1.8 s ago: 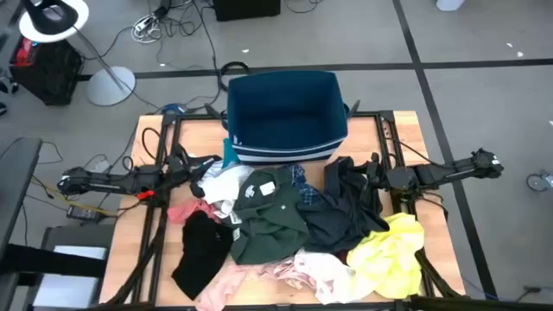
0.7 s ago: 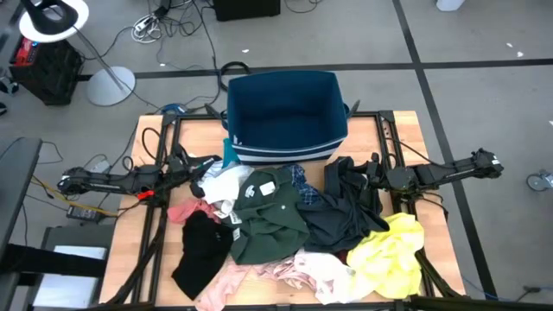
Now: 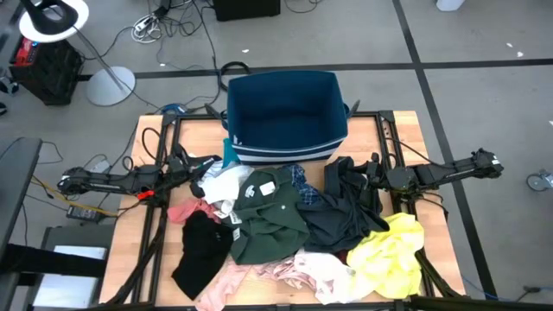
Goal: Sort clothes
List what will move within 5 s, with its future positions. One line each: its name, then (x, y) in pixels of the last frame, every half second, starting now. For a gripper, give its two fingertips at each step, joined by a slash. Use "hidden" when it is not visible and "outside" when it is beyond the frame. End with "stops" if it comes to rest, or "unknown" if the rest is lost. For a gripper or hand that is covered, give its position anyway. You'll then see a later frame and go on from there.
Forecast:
robot's left gripper: (212, 157)/(214, 161) (212, 157)/(214, 161) (212, 157)/(214, 161) (212, 157)/(214, 161) (212, 157)/(214, 161) (206, 151)/(207, 156) (210, 154)/(212, 158) (209, 164)/(210, 169) (216, 172)/(218, 180) (222, 175)/(224, 184) (222, 183)/(225, 190)

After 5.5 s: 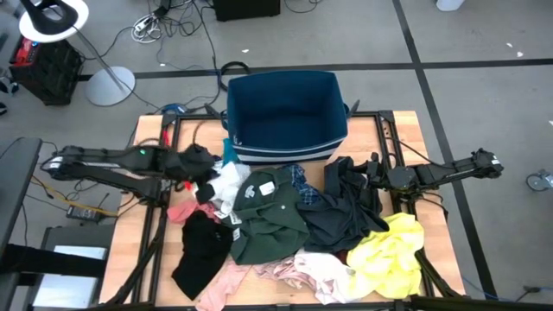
white cloth: (226, 185) (219, 152) (245, 98) (275, 119) (283, 134) stops
blue and white striped sock: (209, 176) (209, 176) (209, 176) (209, 176) (209, 176) (209, 176) (209, 176) (209, 176) (210, 174) (212, 161) (214, 148)
robot's left gripper: (220, 174)/(220, 174) (210, 132)/(210, 132) (236, 66)/(236, 66) (273, 79)/(274, 81) (262, 85)/(265, 90) (229, 119)/(231, 125) (214, 143)/(217, 147) (208, 153)/(211, 155) (211, 155)/(214, 157) (212, 157)/(214, 158) (212, 152)/(212, 152)

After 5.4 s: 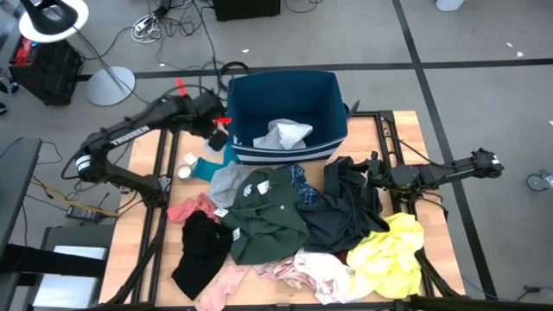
blue and white striped sock: (216, 138) (242, 102) (261, 111) (272, 142) stops
robot's left gripper: (211, 127)/(211, 127) (221, 72)/(221, 72) (263, 86)/(264, 87) (262, 103)/(265, 107) (228, 108)/(231, 112) (204, 139)/(207, 142) (198, 158)/(202, 160) (195, 163)/(199, 166) (198, 163)/(202, 166) (195, 167)/(197, 169) (194, 168)/(195, 168)

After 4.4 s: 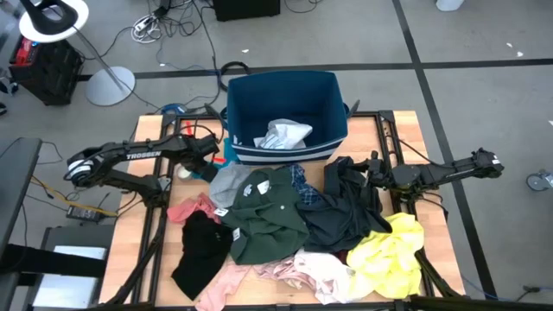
teal sock with tag: (205, 168) (205, 168) (208, 152) (217, 118) (237, 113) (248, 135) (251, 140) stops
robot's left gripper: (196, 166)/(199, 168) (194, 170)/(194, 170) (199, 149)/(199, 149) (213, 109)/(213, 109) (244, 97)/(244, 97) (252, 106)/(254, 108) (241, 101)/(244, 105) (207, 118)/(212, 121) (212, 139)/(217, 140) (223, 144)/(227, 146) (226, 150)/(226, 150)

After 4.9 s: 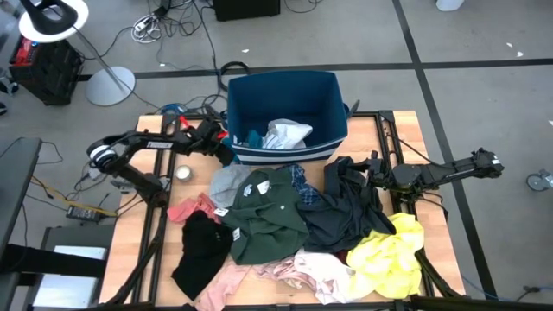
teal sock: (231, 154) (239, 140) (247, 126) (255, 111) (266, 129) (276, 143) stops
robot's left gripper: (226, 150)/(227, 151) (215, 138)/(215, 138) (213, 105)/(213, 105) (250, 101)/(250, 102) (257, 101)/(259, 104) (244, 92)/(247, 96) (212, 130)/(214, 136) (214, 157)/(214, 162) (225, 175)/(225, 180) stops

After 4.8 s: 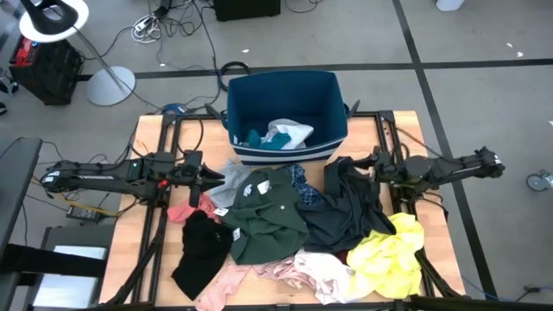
dark navy garment: (341, 210) (341, 210) (341, 210) (342, 211) (332, 185) (315, 142) (298, 99) (292, 106) (286, 113) (292, 124) (294, 127)
robot's right gripper: (346, 173)/(348, 163) (345, 187)/(346, 179) (341, 205)/(345, 194) (336, 211)/(339, 202) (344, 184)/(344, 184) (329, 126)/(329, 126) (309, 39)/(309, 38) (286, 8)/(287, 8) (283, 78)/(283, 77) (292, 111)/(294, 110) (292, 111)/(299, 106)

